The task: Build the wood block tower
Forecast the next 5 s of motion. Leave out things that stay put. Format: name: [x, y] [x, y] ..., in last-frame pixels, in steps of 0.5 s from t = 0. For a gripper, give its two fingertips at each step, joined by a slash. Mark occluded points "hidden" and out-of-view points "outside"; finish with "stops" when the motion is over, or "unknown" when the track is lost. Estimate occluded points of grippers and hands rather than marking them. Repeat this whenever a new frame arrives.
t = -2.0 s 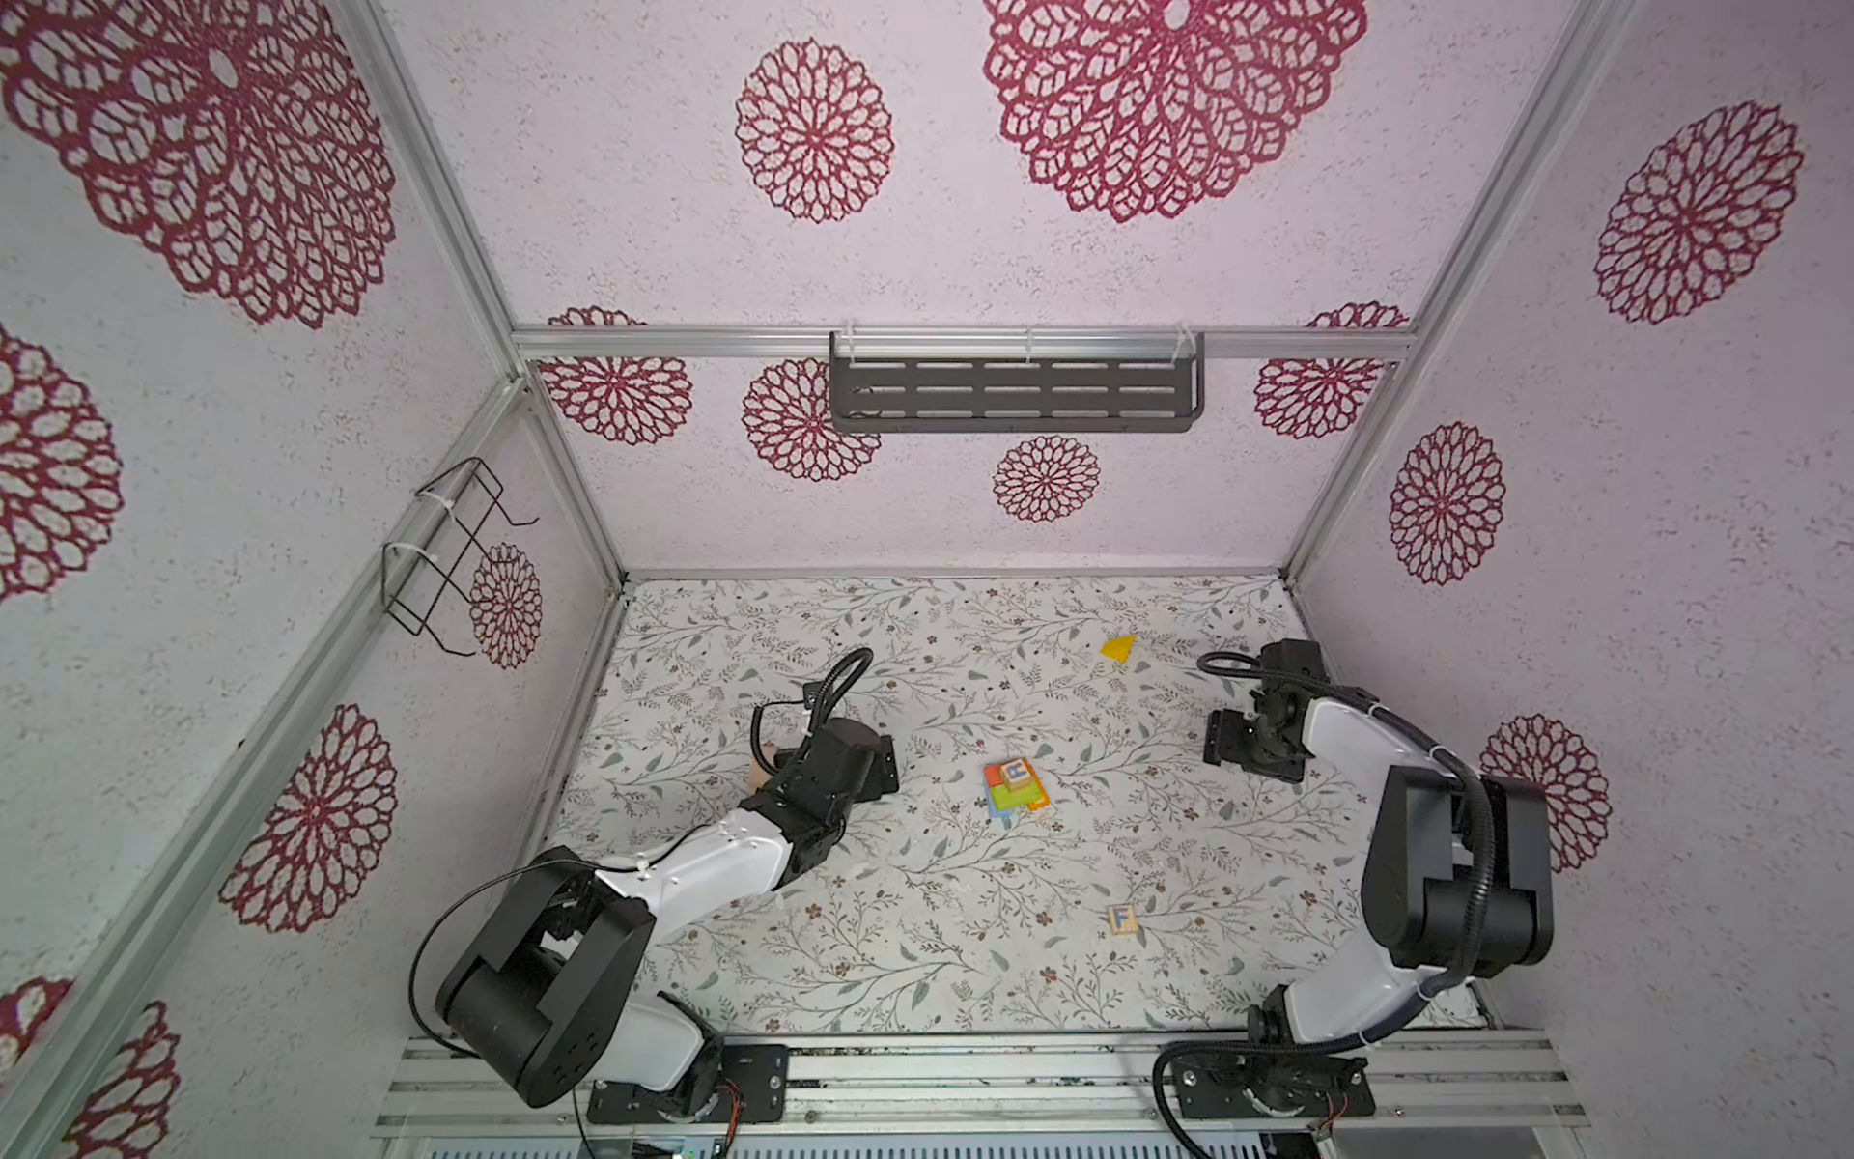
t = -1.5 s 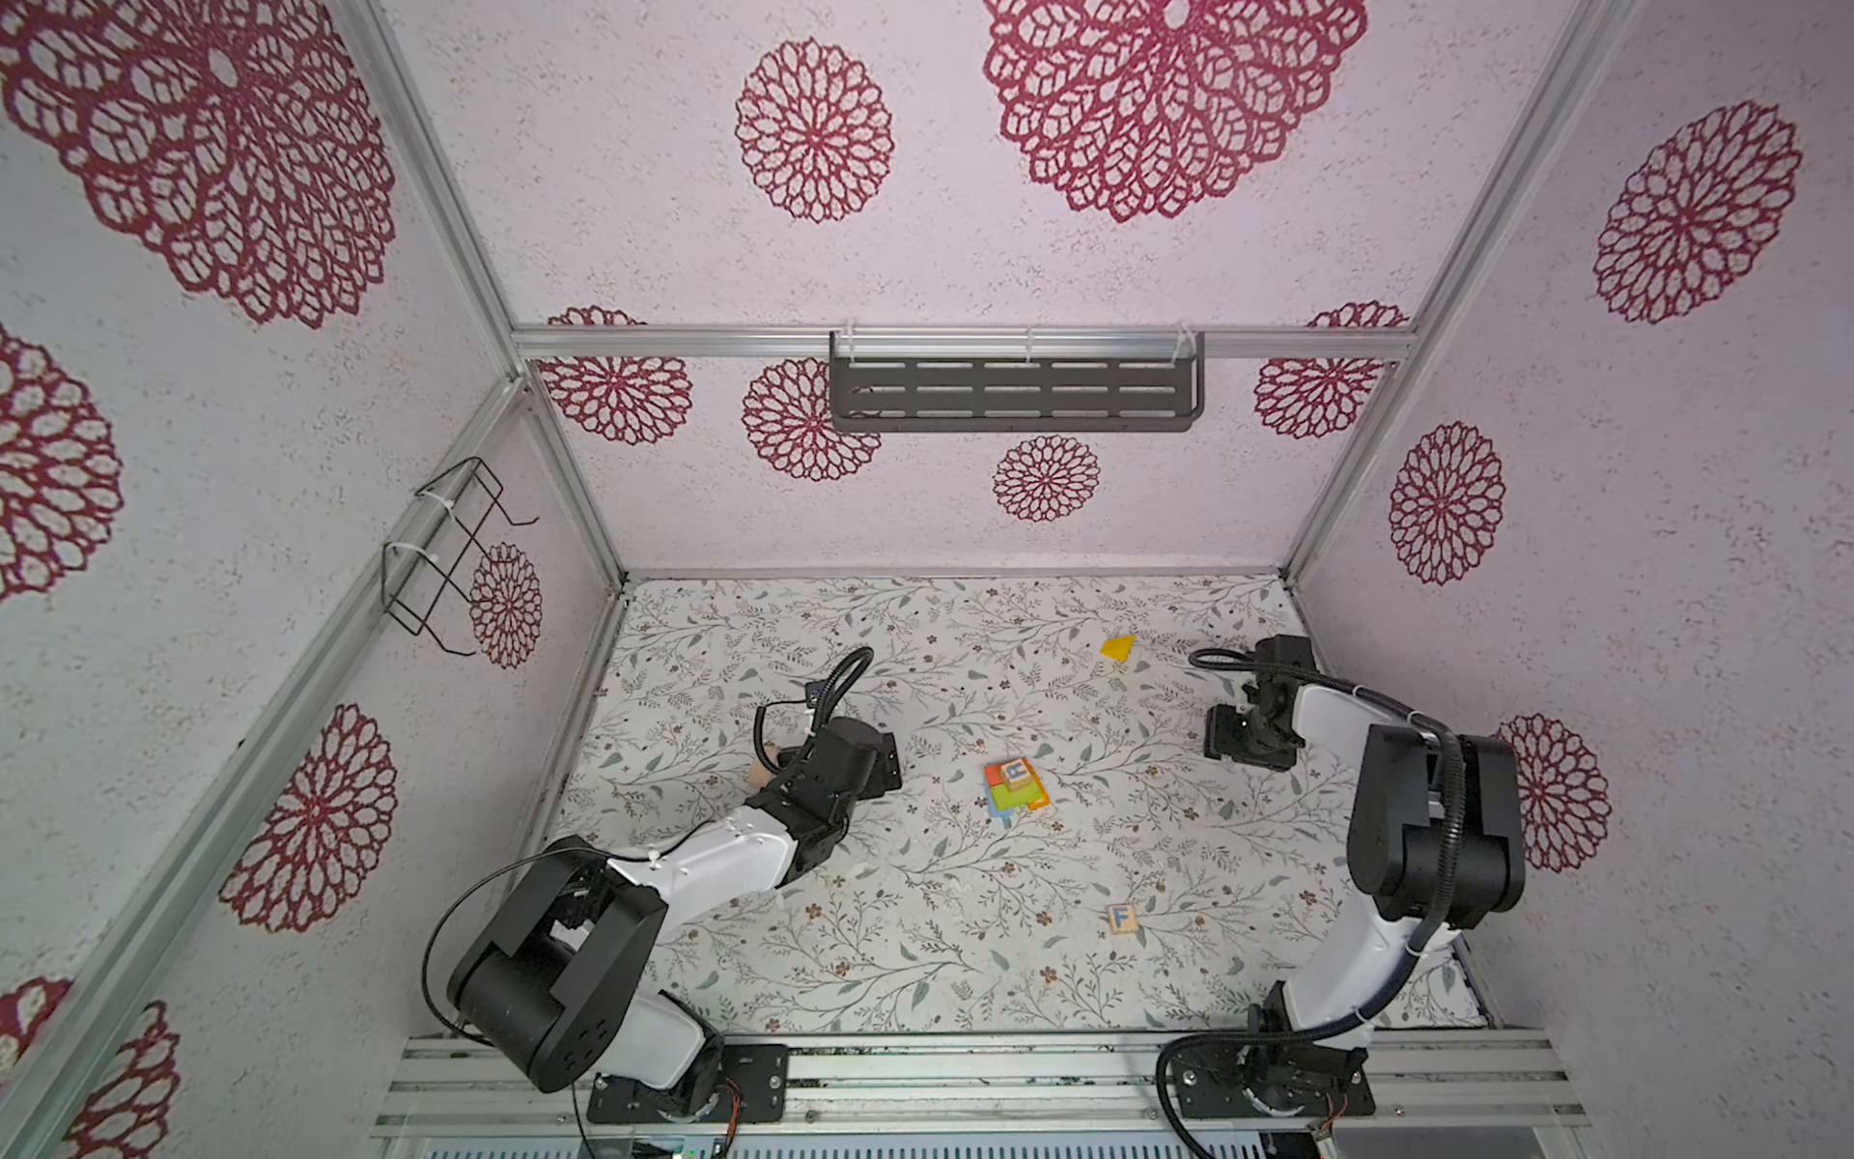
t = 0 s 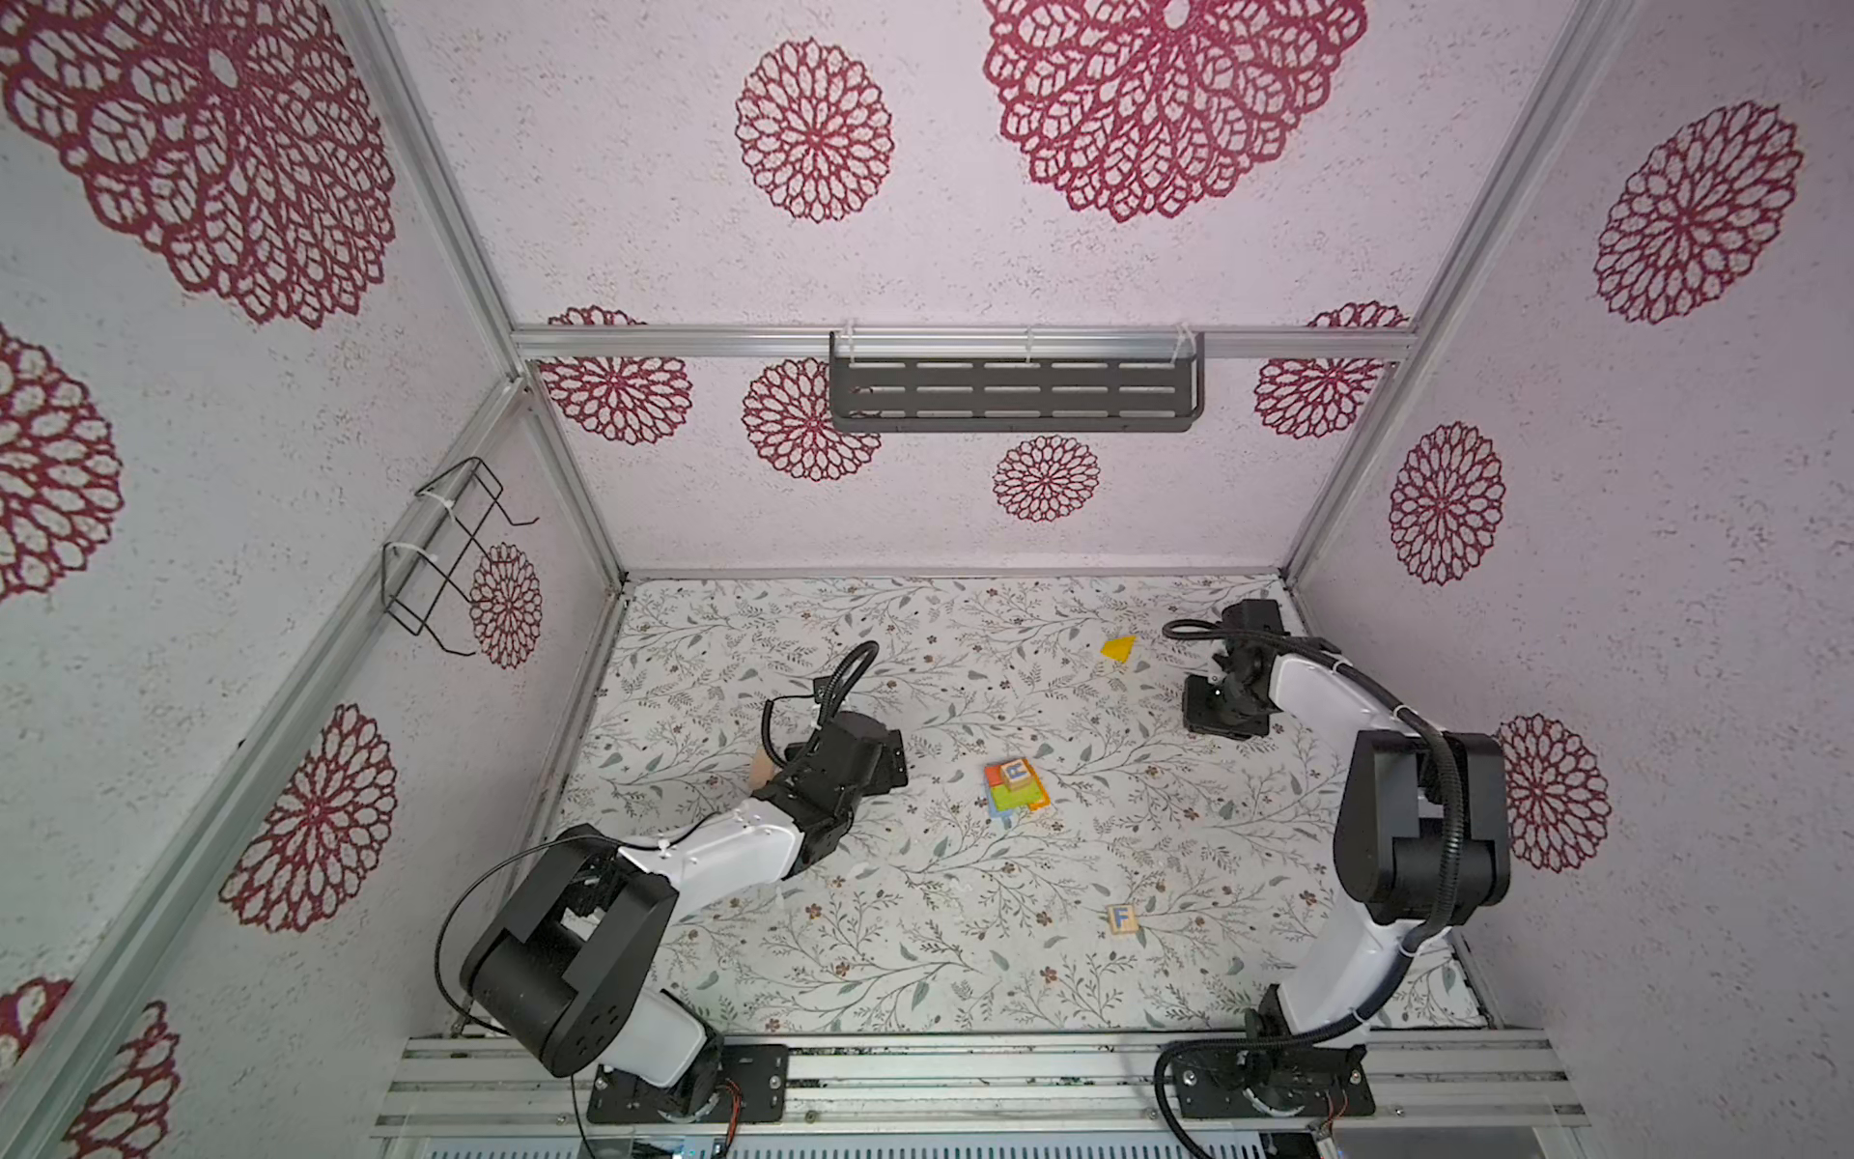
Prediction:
robot's right gripper: [1186, 723]/[1208, 726] [1100, 691]/[1121, 688] [1038, 720]/[1057, 712] [1017, 756]/[1036, 747] [1008, 765]/[1027, 757] [1010, 767]/[1029, 759] [1006, 772]/[1026, 764] stops

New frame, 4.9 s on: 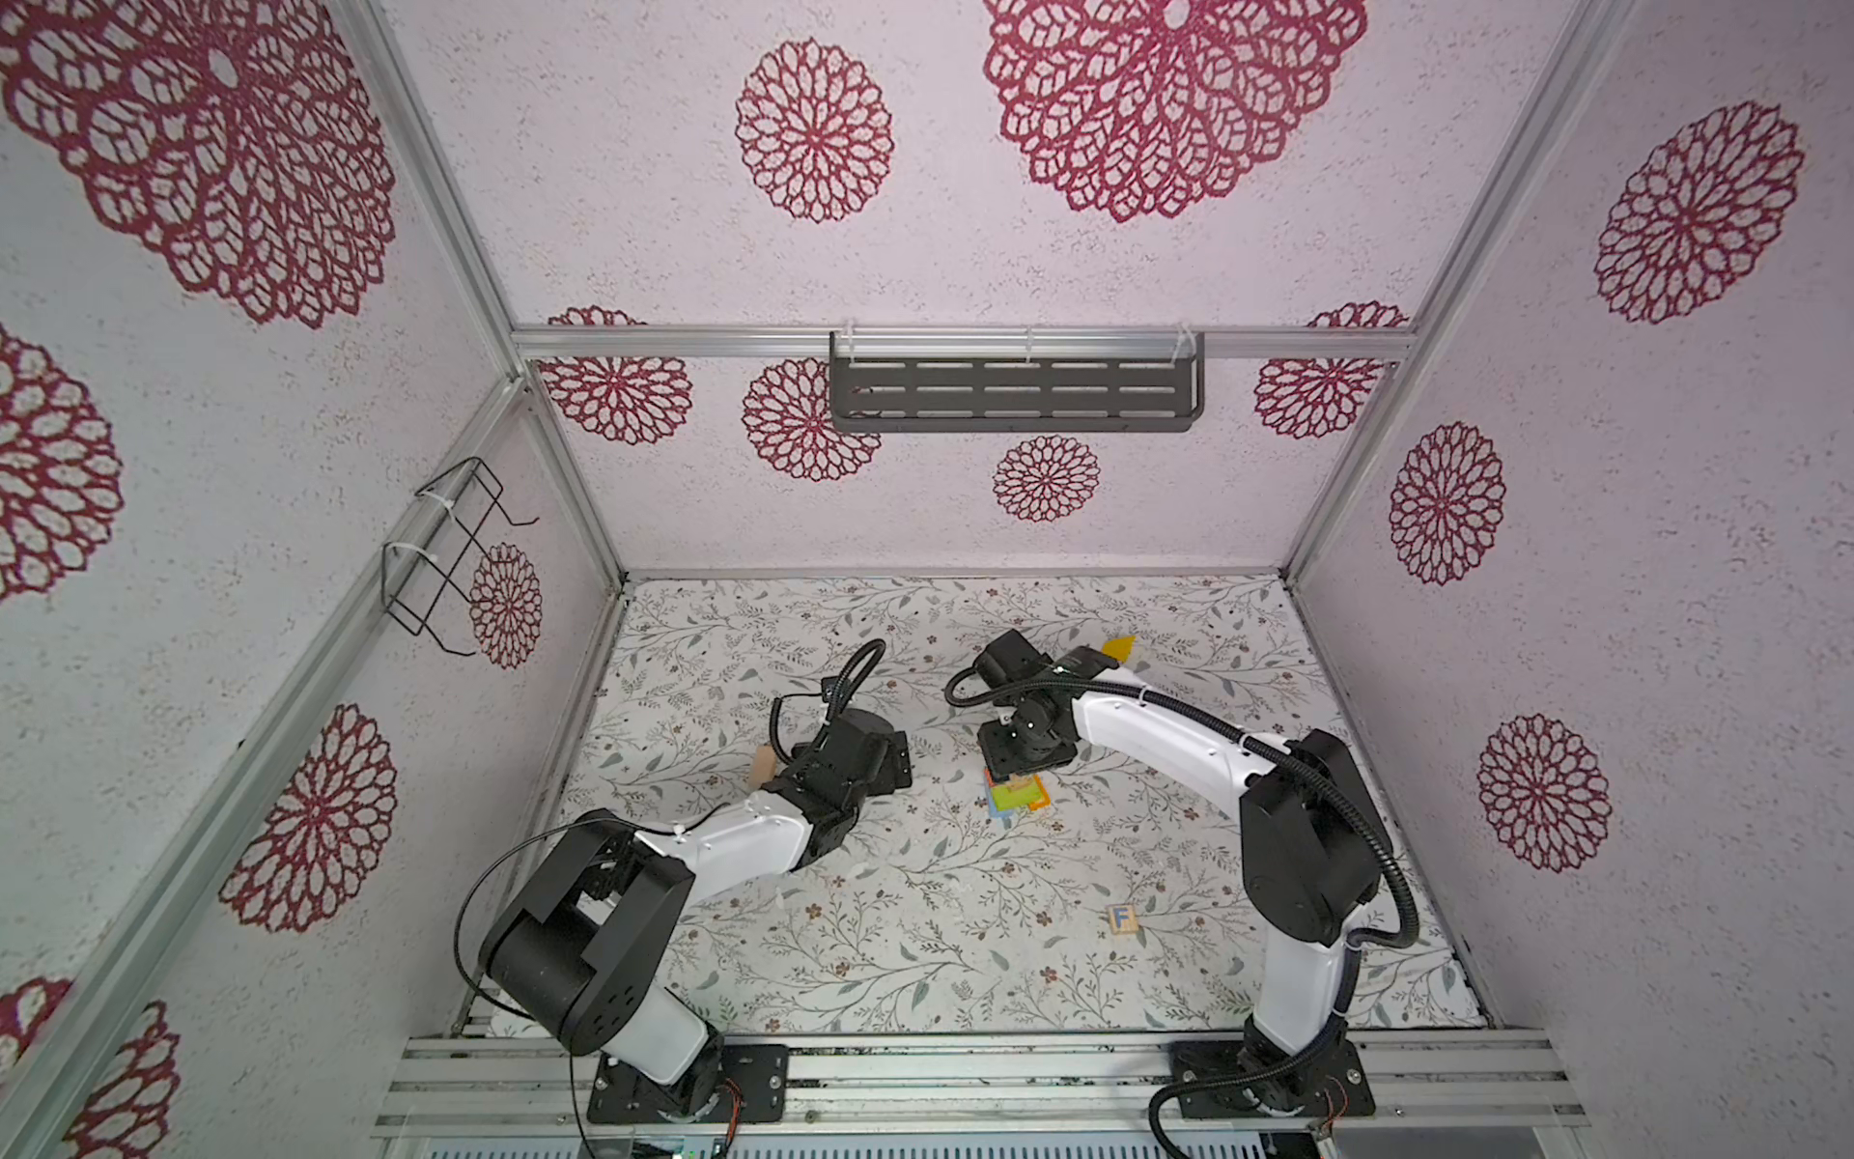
robot's left gripper: [827, 750]/[895, 741] [827, 750]/[895, 741] [827, 750]/[895, 741] [827, 750]/[895, 741] [827, 750]/[895, 741] [827, 750]/[895, 741] [827, 750]/[895, 741] [827, 750]/[895, 741] [823, 739]/[894, 731] [844, 784]/[918, 780] [855, 809]/[930, 807]
robot's right gripper: [992, 768]/[1032, 759] [994, 774]/[1032, 764] [995, 773]/[1028, 765] [997, 776]/[1030, 768] [1000, 776]/[1028, 769] [1003, 781]/[1033, 773] [1006, 781]/[1031, 774] [997, 783]/[1041, 770] [1026, 754]/[1077, 742] [1096, 842]/[1134, 839] [1113, 902]/[1149, 904]

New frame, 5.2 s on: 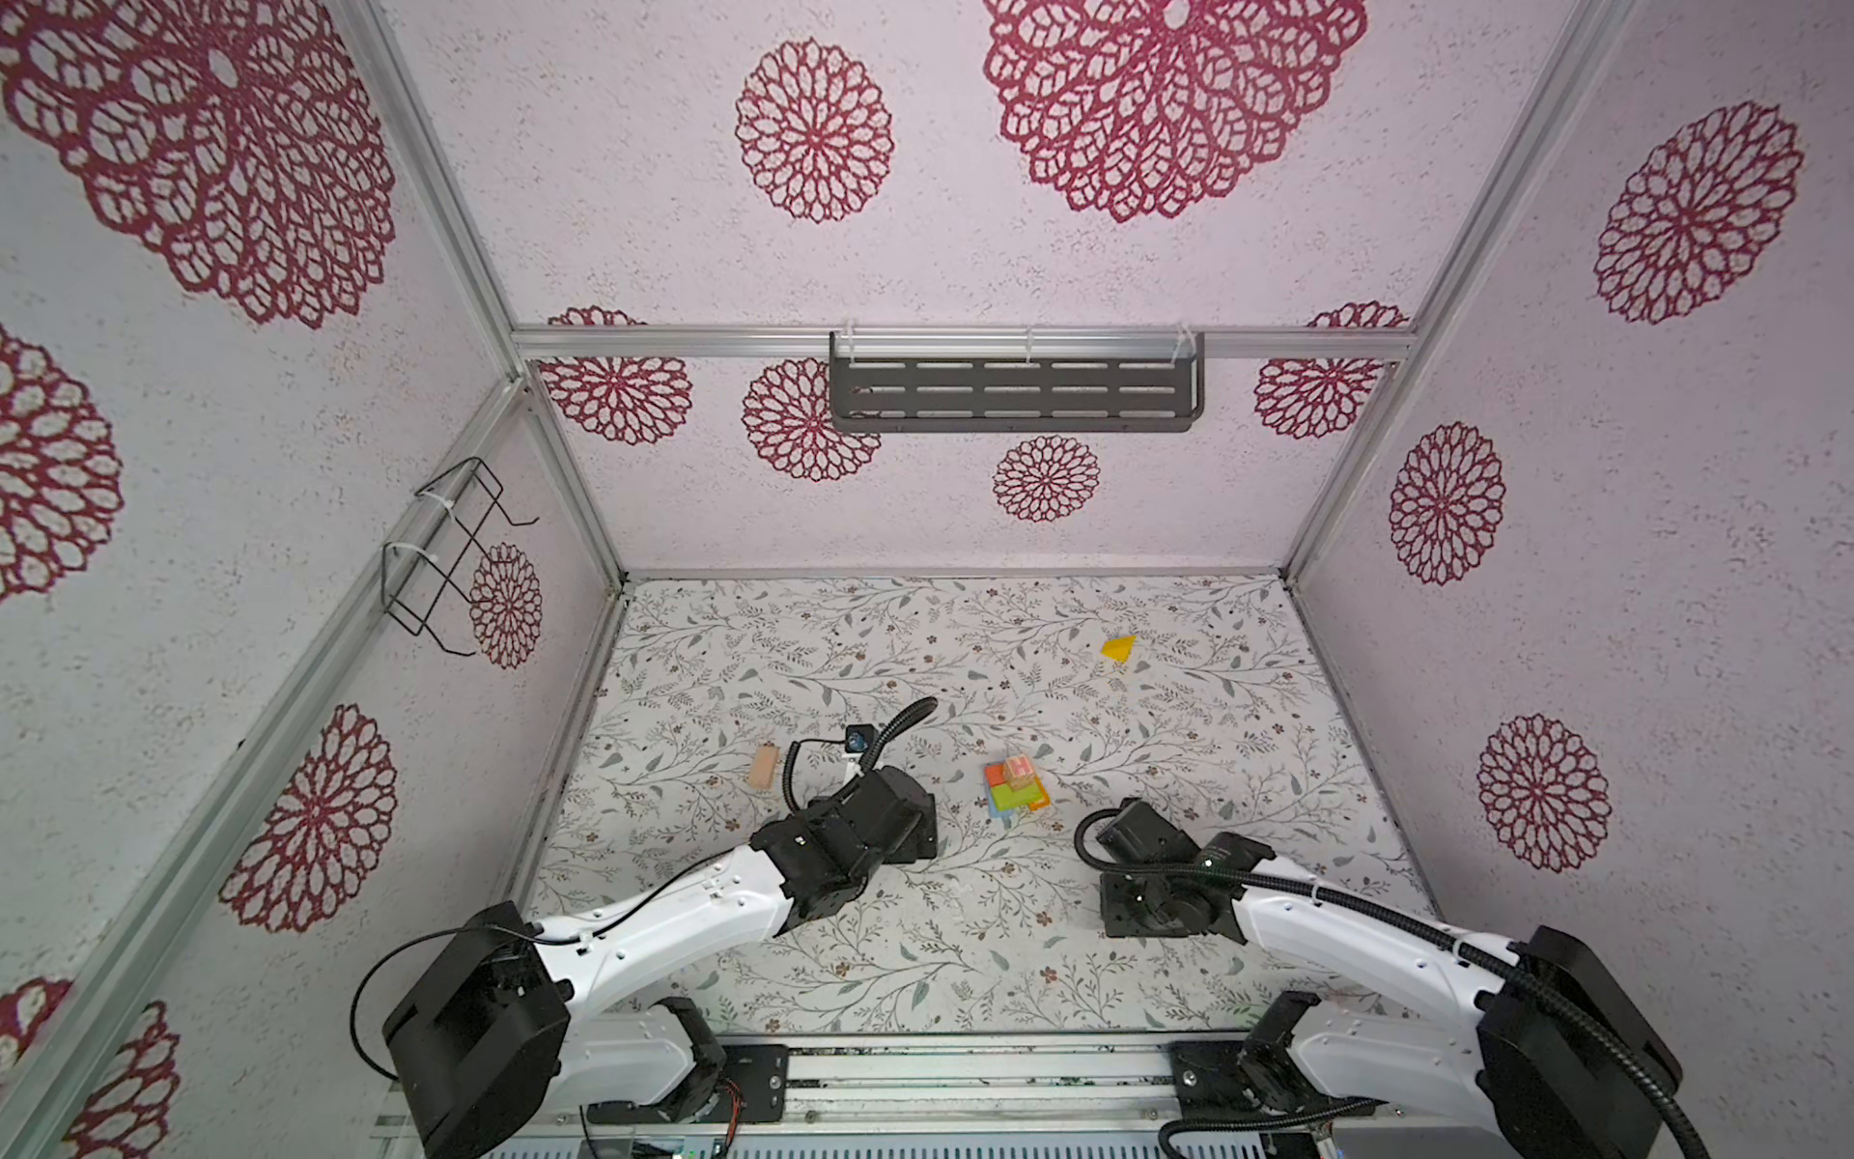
robot's left gripper: [852, 810]/[927, 808] [849, 810]/[923, 807] [846, 806]/[921, 805] [844, 771]/[919, 769] [827, 755]/[900, 748] stops
robot's right gripper: [1102, 913]/[1139, 913] [1101, 915]/[1125, 914] [1079, 872]/[1103, 870] [1035, 813]/[1059, 807] [1017, 780]/[1039, 774] [1012, 770]/[1034, 765] [1012, 766]/[1034, 761] stops

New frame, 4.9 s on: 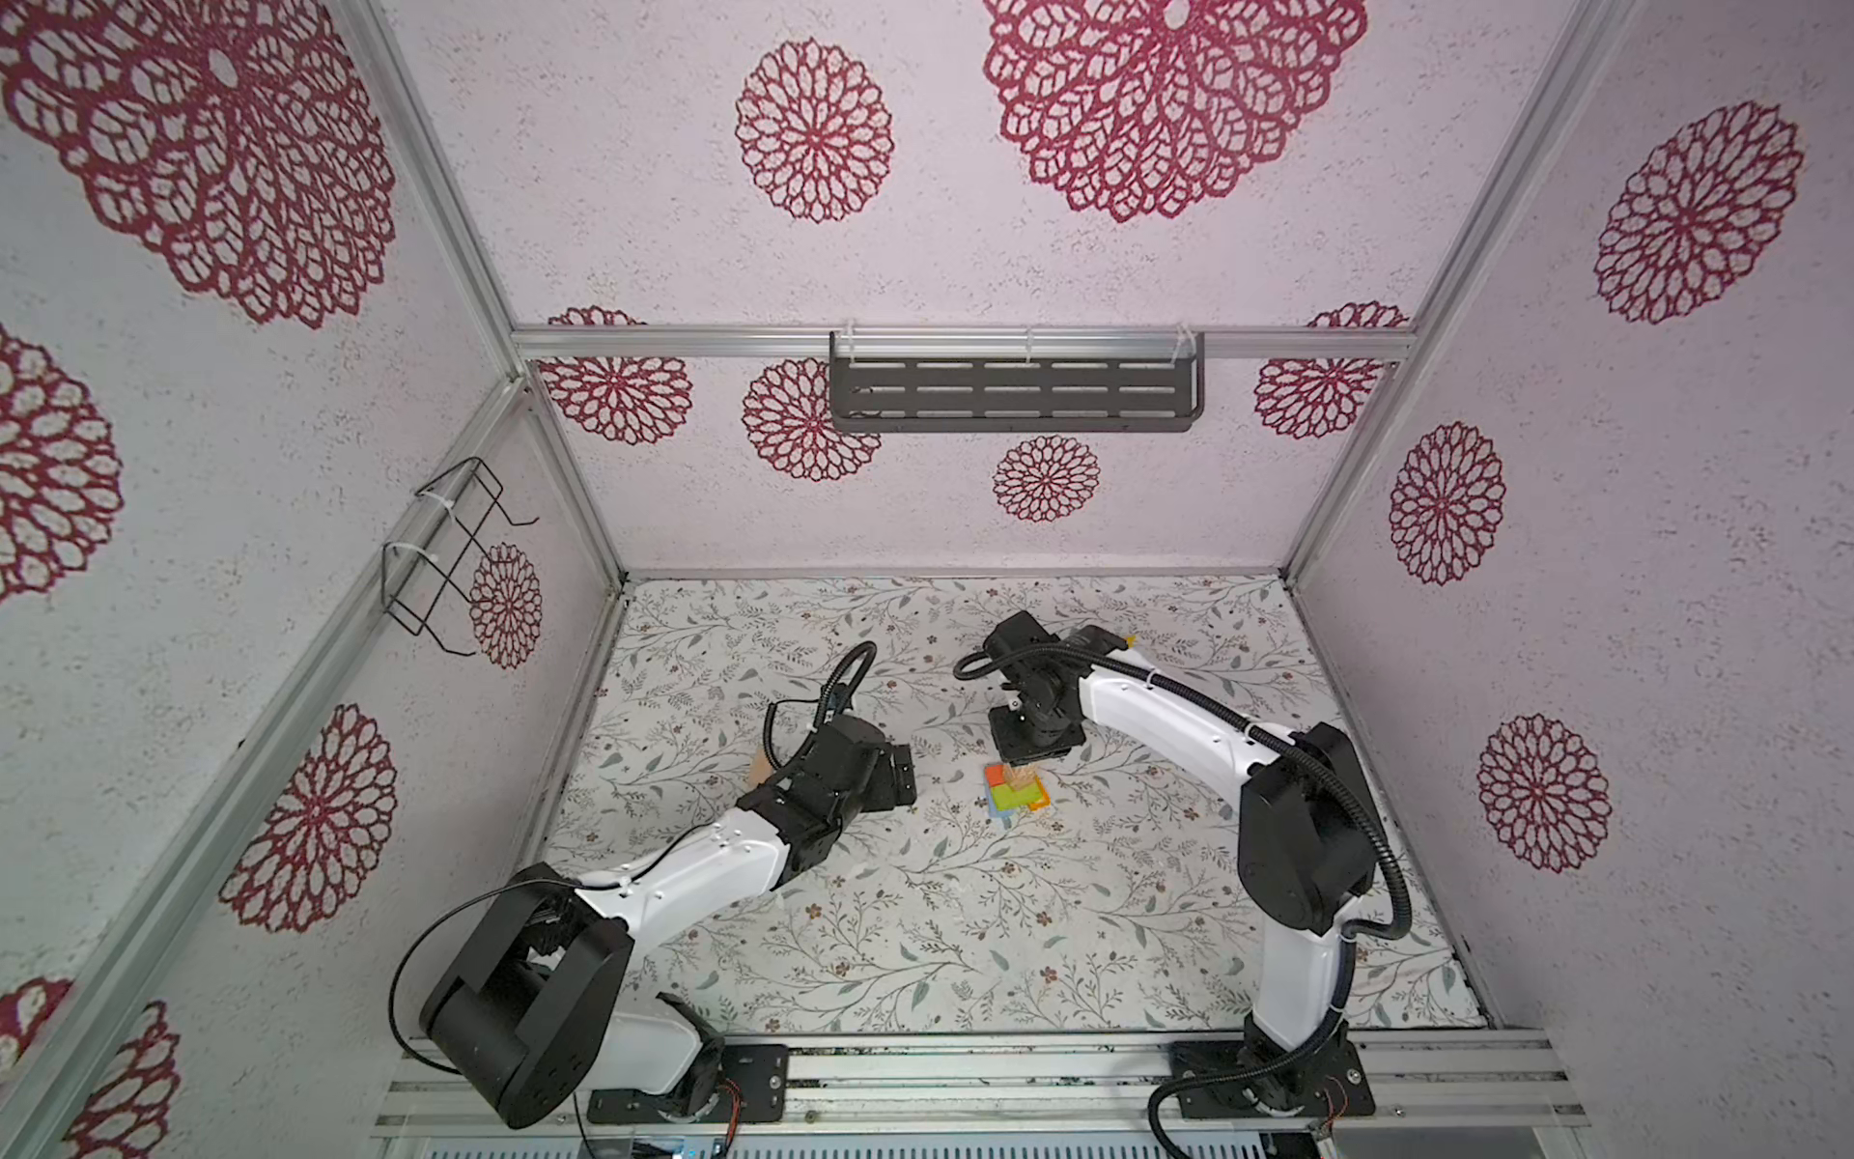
robot's left gripper: [837, 764]/[906, 757] [837, 764]/[906, 757] [837, 765]/[906, 758] [839, 763]/[908, 756] [823, 767]/[893, 757] [743, 739]/[817, 715] [719, 763]/[780, 749] [714, 775]/[767, 768] [724, 752]/[774, 750] [741, 761]/[780, 760] [747, 764]/[783, 763]
robot's right gripper: [1010, 755]/[1031, 750] [1009, 755]/[1030, 750] [1008, 758]/[1030, 754] [1001, 759]/[1036, 751] [999, 745]/[1045, 734] [1067, 732]/[1124, 728] [1073, 752]/[1123, 756] [1075, 757]/[1128, 766] [1086, 755]/[1141, 765] stops

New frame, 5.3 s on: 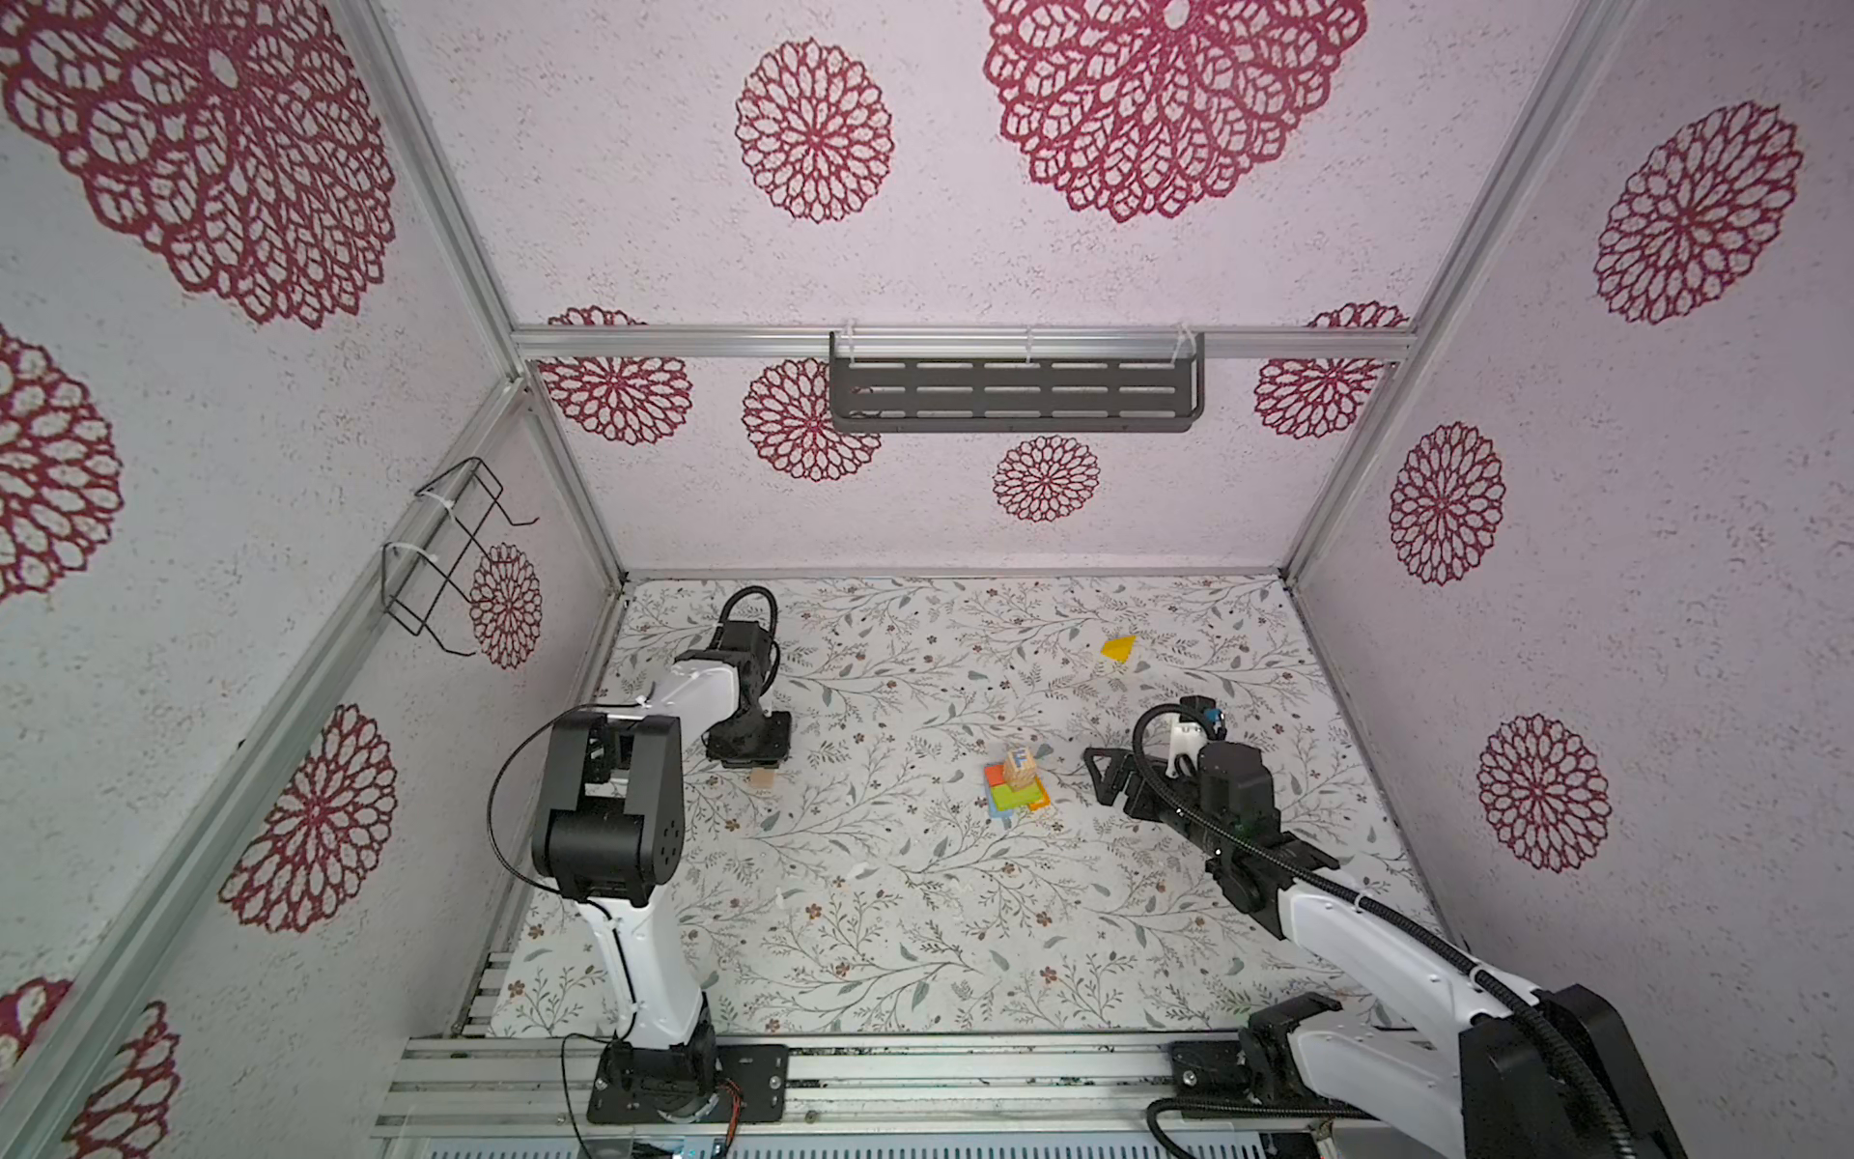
plain rectangular wood block: [762, 768] [767, 756] [828, 700] [924, 696] [975, 718] [1012, 743] stops
robot's left gripper: [756, 765]/[776, 765] [759, 760]/[779, 760] [807, 689]/[829, 686] [918, 683]/[941, 684] [986, 704]/[1009, 707] [1011, 734]/[1033, 738] stops
robot's right gripper: [1087, 754]/[1143, 765] [1087, 754]/[1143, 765] [1109, 751]/[1170, 770] [1142, 744]/[1205, 774] stops

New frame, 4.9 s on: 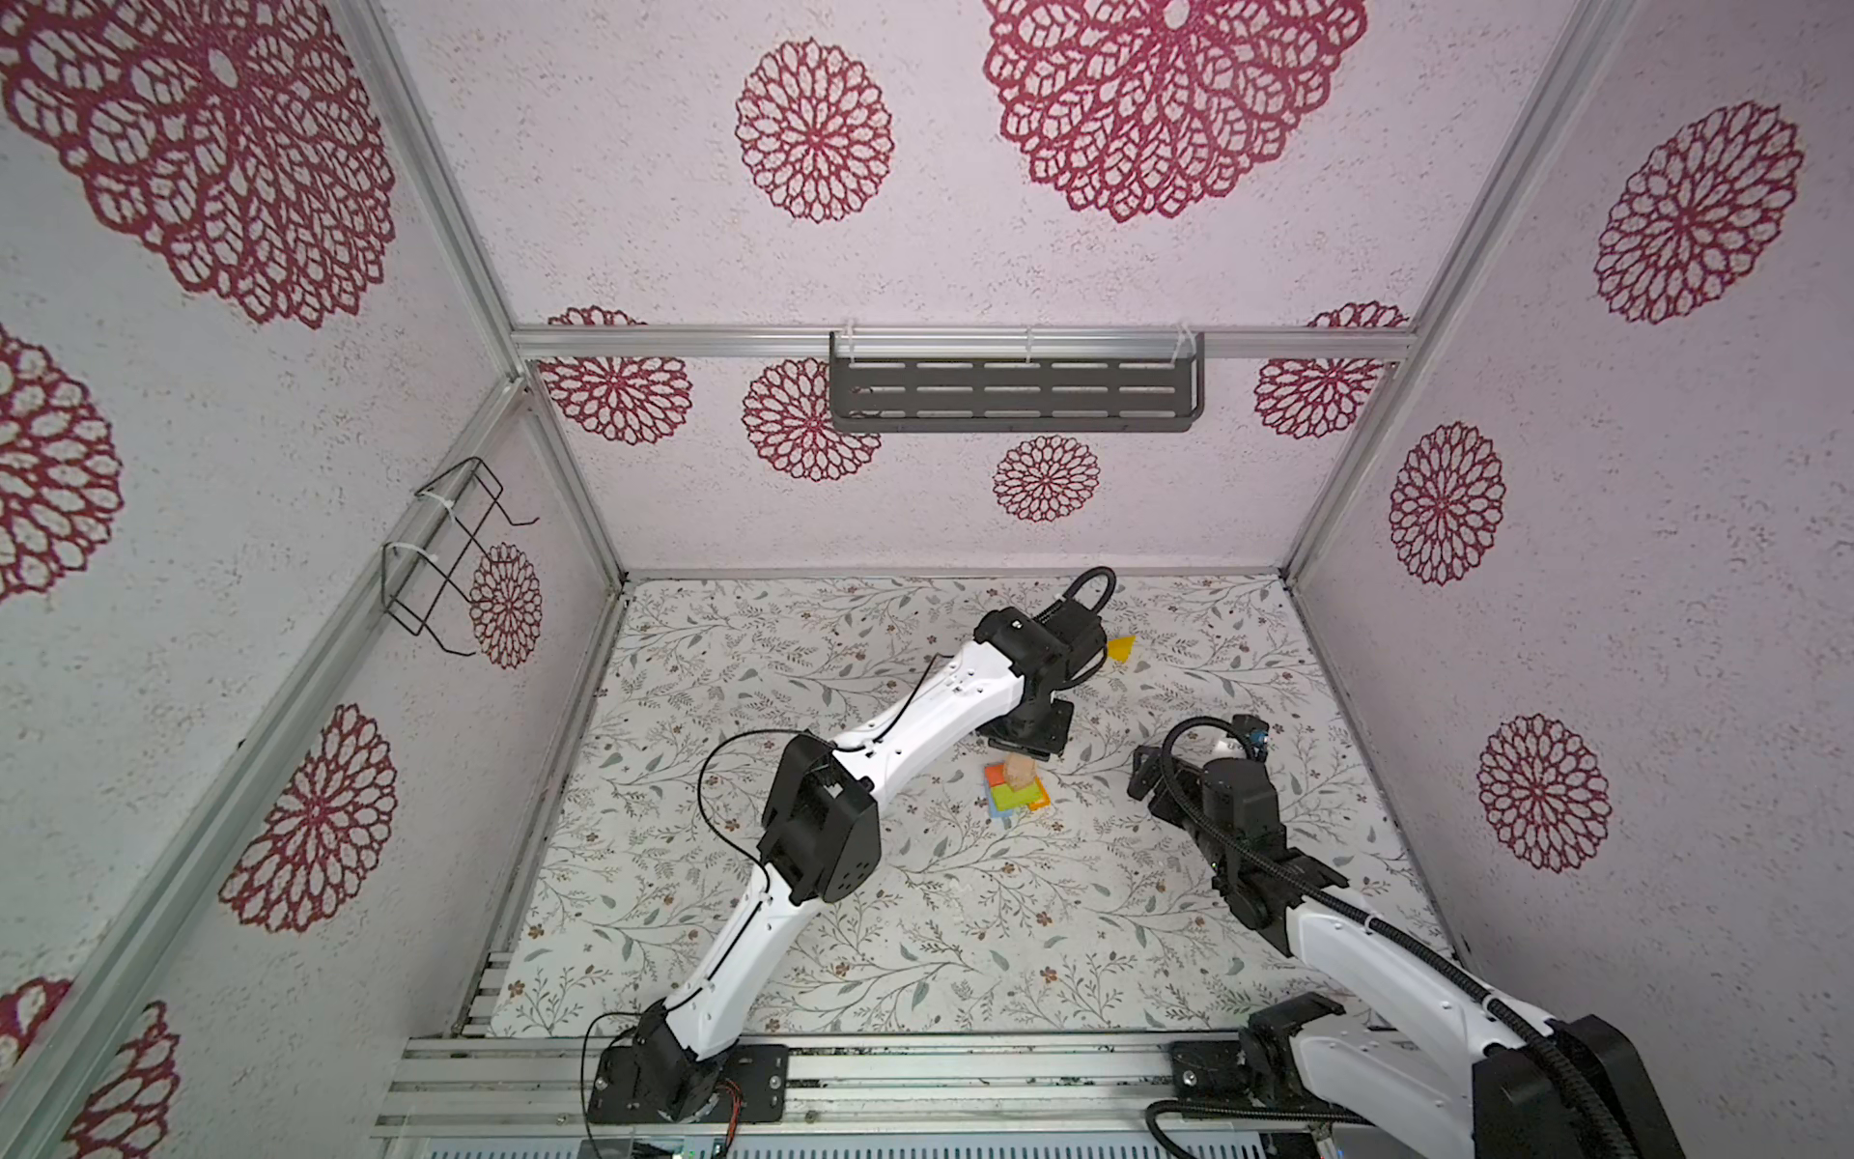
robot's left gripper: [1014, 747]/[1036, 752] [1010, 740]/[1031, 745] [1013, 742]/[1034, 747] [1014, 743]/[1035, 749] [1012, 748]/[1035, 754] [1001, 745]/[1045, 757] [972, 727]/[1043, 750] [867, 729]/[941, 732] [851, 749]/[916, 740] stops
robot's right gripper: [1139, 751]/[1201, 781] [1138, 751]/[1200, 781] [1137, 752]/[1200, 781] [1137, 753]/[1199, 782] [1137, 753]/[1199, 782] [1137, 754]/[1199, 783] [1127, 746]/[1192, 767] [1134, 674]/[1199, 691] [1113, 662]/[1164, 658] [1125, 665]/[1163, 659] [1119, 647]/[1151, 639]

